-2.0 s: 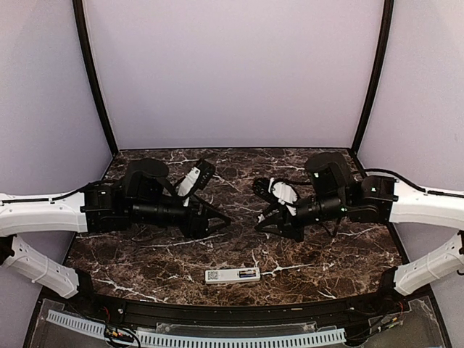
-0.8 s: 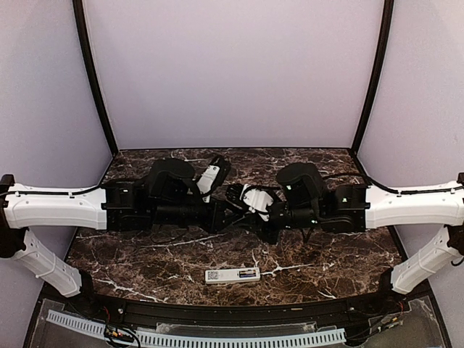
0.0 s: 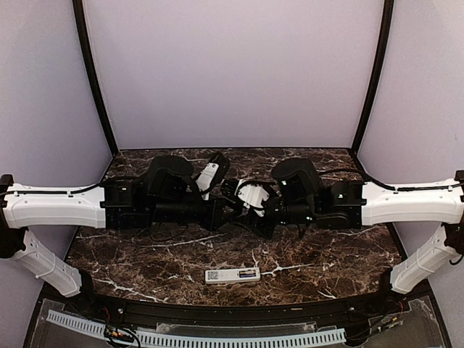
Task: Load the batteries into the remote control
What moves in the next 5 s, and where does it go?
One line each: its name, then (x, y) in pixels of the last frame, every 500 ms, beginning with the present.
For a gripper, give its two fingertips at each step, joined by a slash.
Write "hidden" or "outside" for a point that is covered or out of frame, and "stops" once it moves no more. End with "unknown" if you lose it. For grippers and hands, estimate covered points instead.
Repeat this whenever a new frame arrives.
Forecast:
white battery cover: hidden (234, 199) (236, 171) (240, 157) (243, 160) (243, 164) (241, 167) (241, 162) (239, 161) (238, 161) (241, 163)
robot's left gripper: (240, 212)/(241, 212) (229, 192)/(229, 192) (229, 161)/(230, 161) (232, 152)/(232, 152) (234, 153)/(234, 153) (235, 156)/(235, 156) (235, 158)/(236, 158) (234, 151)/(234, 151) (232, 151)/(232, 151) (232, 152)/(232, 152) (227, 152)/(235, 152)
robot's right gripper: (230, 222)/(235, 206) (240, 221)/(248, 197) (245, 188)/(257, 163) (243, 174)/(255, 149) (239, 171)/(246, 153) (241, 173)/(244, 162) (244, 172)/(246, 166) (237, 175)/(248, 148) (228, 176)/(239, 154) (231, 169)/(237, 157) (233, 170)/(239, 160)

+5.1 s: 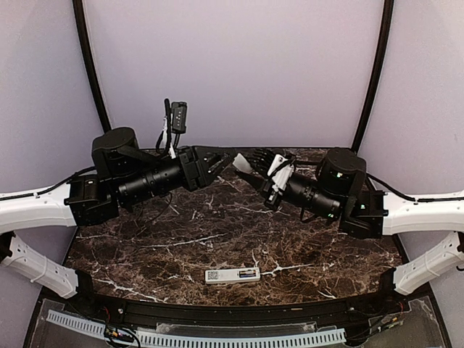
white remote control: (233, 276) (233, 276) (233, 276) (233, 276) (233, 276) (233, 276) (233, 276) (232, 272) (227, 264) (222, 254) (220, 249)
white battery cover: (242, 164) (249, 194) (249, 242) (252, 266) (259, 265) (269, 257) (269, 257) (268, 266) (267, 271) stops
robot's left gripper: (223, 152)/(234, 152) (187, 166)/(203, 169) (181, 211)/(198, 214) (176, 222)/(193, 225) (179, 224)/(196, 227) (184, 225)/(201, 229) (214, 252)/(226, 272) (235, 261)/(238, 286) (229, 264)/(229, 279) (217, 248)/(218, 261) (212, 239)/(216, 264)
robot's right gripper: (236, 171)/(241, 161) (250, 200)/(251, 190) (252, 255)/(252, 248) (259, 272)/(258, 264) (258, 267)/(259, 254) (257, 250)/(264, 241) (263, 255)/(267, 251) (262, 267)/(266, 264) (266, 272)/(270, 269) (268, 271)/(272, 268) (266, 260)/(266, 260)

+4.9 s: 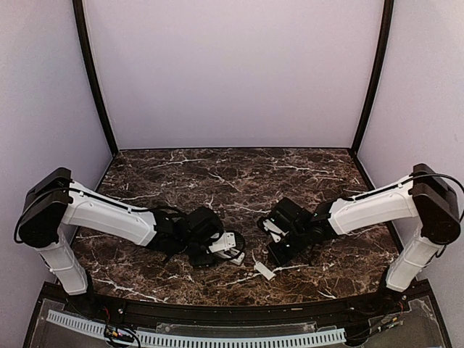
white battery cover: (265, 270) (263, 273) (264, 272) (266, 270) (266, 270) hidden (258, 271) (259, 277) (262, 280) (264, 279) (266, 279)
robot's left gripper: (212, 236)/(215, 260) (220, 272)/(219, 293) (247, 279)/(246, 289) (251, 279)/(251, 288) (252, 276)/(252, 283) (250, 280)/(253, 287) (238, 269)/(246, 275) (240, 278)/(245, 280) (242, 283)/(247, 286) (249, 284)/(253, 286) (252, 283)/(253, 283)
robot's right gripper: (268, 260)/(270, 259) (251, 277)/(251, 277) (262, 254)/(266, 252) (271, 262)/(275, 260) (271, 262)/(272, 261) (269, 263)/(269, 263) (267, 264)/(267, 264) (271, 277)/(272, 277) (274, 278)/(274, 278) (278, 277)/(280, 277) (283, 276)/(286, 275)

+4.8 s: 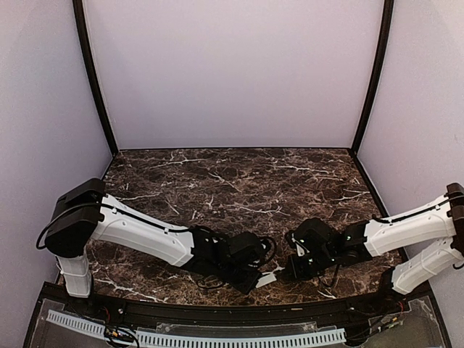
white battery cover: (265, 279) (267, 279) (268, 279) (275, 273) (287, 265) (292, 261) hidden (274, 266) (275, 265) (272, 270) (269, 272)
robot's left gripper: (254, 282)/(255, 283) (252, 284)/(252, 284) (258, 278)/(259, 279) (260, 283)/(260, 283) (258, 285)/(259, 285) (258, 284)/(258, 284) (253, 278)/(253, 278) (252, 270)/(252, 270) (259, 267)/(259, 267) (258, 269)/(258, 269) (259, 272)/(259, 272)
robot's right gripper: (282, 276)/(285, 276) (280, 273)/(283, 273) (280, 270)/(283, 270) (283, 269)/(285, 269) (284, 269)/(287, 268) (301, 258)/(305, 258) (277, 272)/(277, 272) (275, 267)/(276, 267) (282, 255)/(286, 255) (277, 264)/(278, 264) (276, 266)/(277, 266)

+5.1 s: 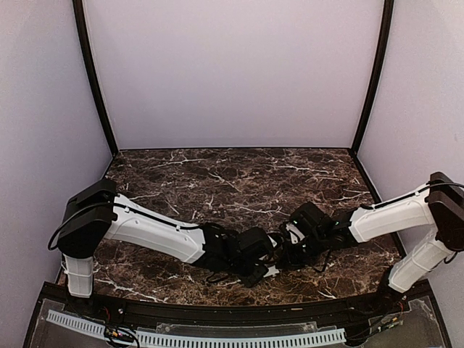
white battery cover: (269, 272) (269, 272) (268, 275) (268, 276) (268, 276) (268, 275) (263, 264) (258, 229) (261, 194) (260, 151) (260, 131)
robot's left gripper: (259, 271)/(259, 271) (260, 273)/(260, 273) (258, 275)/(258, 275) (257, 276)/(257, 276) (257, 276)/(257, 276) (256, 276)/(256, 276) (240, 262)/(250, 275) (230, 231)/(238, 255) (231, 193)/(240, 217) (238, 142)/(252, 142) (238, 123)/(248, 112)
robot's right gripper: (276, 266)/(277, 266) (279, 265)/(281, 265) (278, 266)/(281, 266) (277, 272)/(281, 272) (273, 275)/(277, 277) (270, 275)/(271, 275) (271, 265)/(271, 265) (268, 227)/(268, 226) (271, 195)/(271, 195) (271, 144)/(271, 144) (271, 132)/(271, 132)

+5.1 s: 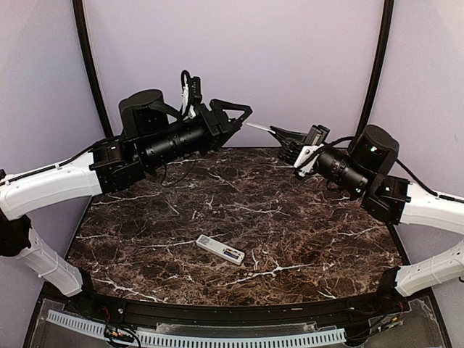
white battery cover: (260, 128) (255, 127) (251, 127) (246, 129) (241, 134) (237, 135) (238, 133) (239, 133) (239, 132) (239, 134) (260, 150)
robot's left gripper: (241, 123)/(250, 111) (252, 129)/(257, 120) (249, 127)/(254, 119) (248, 121)/(248, 121) (239, 125)/(239, 124) (234, 125)/(234, 125) (237, 122)/(237, 121) (239, 121)/(239, 121) (239, 121)/(239, 120) (238, 122)/(238, 121) (207, 135)/(221, 129)
robot's right gripper: (270, 130)/(270, 129) (265, 131)/(265, 130) (260, 130)/(260, 130) (255, 134)/(255, 133) (257, 148)/(269, 118) (262, 135)/(269, 137) (251, 132)/(253, 137) (248, 133)/(248, 134) (246, 133)/(246, 135) (245, 134)/(245, 135) (264, 136)/(264, 136)

